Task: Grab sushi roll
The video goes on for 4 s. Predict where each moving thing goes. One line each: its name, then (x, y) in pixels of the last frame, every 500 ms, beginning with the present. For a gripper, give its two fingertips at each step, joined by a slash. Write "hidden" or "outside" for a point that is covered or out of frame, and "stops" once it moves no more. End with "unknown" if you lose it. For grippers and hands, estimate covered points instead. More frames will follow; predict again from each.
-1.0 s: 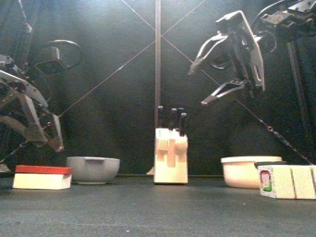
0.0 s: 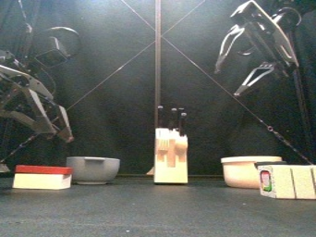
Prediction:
right gripper: (216, 73)/(236, 95) (234, 85)/(257, 101) (250, 90)/(269, 103) (267, 103)/(281, 111) (284, 128)/(292, 129) (303, 159)/(293, 159) (314, 185)/(301, 179) (314, 191)/(302, 184) (310, 192)/(295, 183)

